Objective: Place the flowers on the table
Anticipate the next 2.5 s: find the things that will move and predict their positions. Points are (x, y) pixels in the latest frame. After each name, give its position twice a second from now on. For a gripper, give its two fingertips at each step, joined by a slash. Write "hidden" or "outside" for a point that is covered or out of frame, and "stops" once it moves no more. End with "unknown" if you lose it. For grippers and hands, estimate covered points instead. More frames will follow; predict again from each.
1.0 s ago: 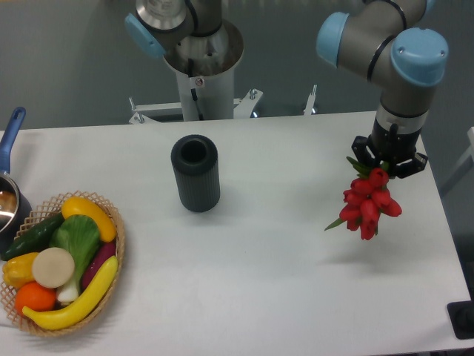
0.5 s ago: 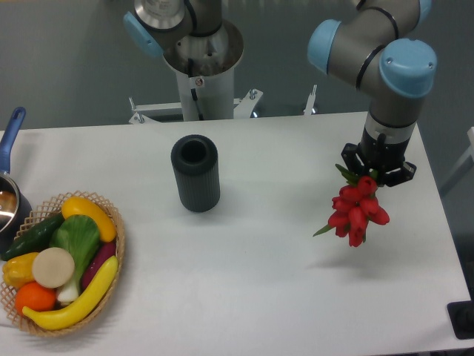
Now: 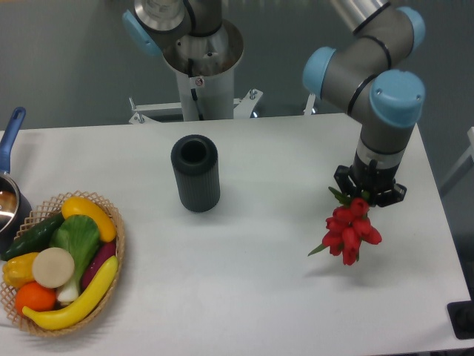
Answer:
red tulip bouquet: (353, 224) (342, 237) (334, 244) (338, 248) (352, 252) (376, 257)
gripper: (367, 206)/(358, 203) (356, 223)/(345, 219) (350, 232)/(338, 226) (357, 235)/(331, 224) (375, 228)/(335, 212) (410, 205)/(368, 193)

